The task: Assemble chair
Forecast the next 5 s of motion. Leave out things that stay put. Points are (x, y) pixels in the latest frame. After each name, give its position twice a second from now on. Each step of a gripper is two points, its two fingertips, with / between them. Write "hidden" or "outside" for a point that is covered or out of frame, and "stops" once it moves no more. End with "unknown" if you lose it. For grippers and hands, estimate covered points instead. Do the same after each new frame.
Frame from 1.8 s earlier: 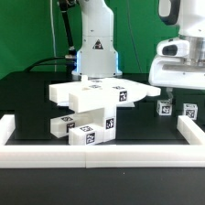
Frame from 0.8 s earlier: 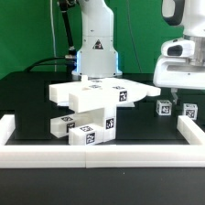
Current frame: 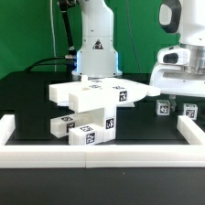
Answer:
white cube nut with tags: (190, 111) (190, 111) (188, 101) (184, 85) (179, 79) (170, 66) (163, 63) (142, 64) (123, 65) (117, 68) (107, 74)
gripper: (177, 111)/(203, 114) (185, 112)/(197, 113) (183, 107)/(195, 108) (179, 84)/(192, 85) (178, 83)/(191, 83) (162, 66)/(175, 66) (161, 65)/(175, 64) (129, 66)/(143, 65) (117, 66)/(132, 65) (103, 70)/(118, 70) (98, 74)/(113, 74)

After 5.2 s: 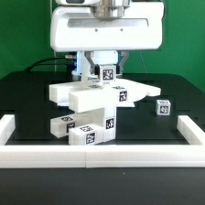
white cube nut with tags: (108, 74) (108, 75) (108, 77) (106, 78) stops
gripper: (98, 75)/(113, 74) (98, 75)/(113, 74) (100, 78)/(115, 78) (97, 80)/(112, 79) (96, 80)/(111, 79) (96, 80)/(111, 79) (96, 79)/(112, 80) (97, 79)/(111, 81) (99, 78)/(110, 81) (101, 78)/(110, 81) (95, 77)/(122, 83)

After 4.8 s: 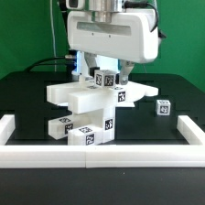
gripper: (96, 77)/(119, 83) (92, 78)/(124, 82) (89, 80)/(124, 81) (89, 81)/(122, 80) (95, 81)/(114, 80) (97, 81)/(112, 81) (97, 80)/(112, 81) (99, 80)/(112, 82) (101, 80)/(112, 83) (96, 79)/(118, 84) (91, 80)/(124, 83)

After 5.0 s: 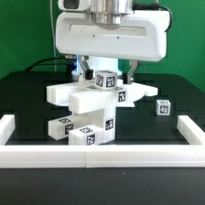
gripper: (91, 80)/(124, 83) (89, 81)/(124, 82) (88, 82)/(121, 81) (97, 82)/(111, 81) (97, 81)/(111, 81) (97, 81)/(112, 82) (98, 81)/(112, 83) (100, 80)/(111, 83) (98, 79)/(115, 84) (92, 79)/(122, 84) (89, 81)/(123, 83)

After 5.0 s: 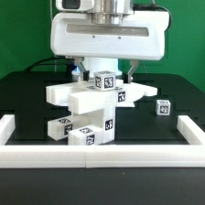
gripper: (89, 81)/(123, 83) (87, 82)/(121, 82) (91, 82)/(114, 81) (95, 82)/(110, 81) (96, 81)/(111, 82) (97, 81)/(111, 83) (99, 81)/(111, 83) (100, 80)/(113, 84) (94, 79)/(122, 84) (89, 81)/(124, 83) (87, 82)/(121, 82)

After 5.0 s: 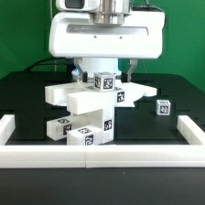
gripper: (87, 82)/(121, 82) (90, 82)/(117, 82) (96, 82)/(111, 82) (96, 82)/(111, 83) (97, 81)/(111, 83) (100, 81)/(111, 84) (103, 81)/(111, 84) (96, 80)/(121, 85) (92, 81)/(125, 84) (90, 82)/(125, 83) (88, 83)/(121, 82)

